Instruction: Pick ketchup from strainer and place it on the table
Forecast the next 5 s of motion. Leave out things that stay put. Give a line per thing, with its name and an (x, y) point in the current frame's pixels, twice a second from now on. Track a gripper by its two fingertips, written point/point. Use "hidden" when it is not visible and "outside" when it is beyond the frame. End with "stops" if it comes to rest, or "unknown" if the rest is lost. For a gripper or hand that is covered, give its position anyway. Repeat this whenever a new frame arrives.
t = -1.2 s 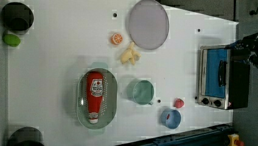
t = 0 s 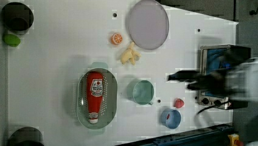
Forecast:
red ketchup bottle: (95, 96) (95, 96) (95, 96) (95, 96) (96, 97) (97, 99) (107, 99) (138, 84) (169, 69) (182, 66) (187, 68)
black robot gripper: (168, 78)/(187, 86) (118, 96)/(127, 99) (93, 95)/(98, 101) (92, 95)/(101, 97) (92, 95)/(102, 96) (91, 96)/(102, 97) (100, 94)/(112, 95) (130, 79)/(142, 80) (160, 65)/(172, 66) (175, 62)/(186, 63) (182, 63)/(191, 64)

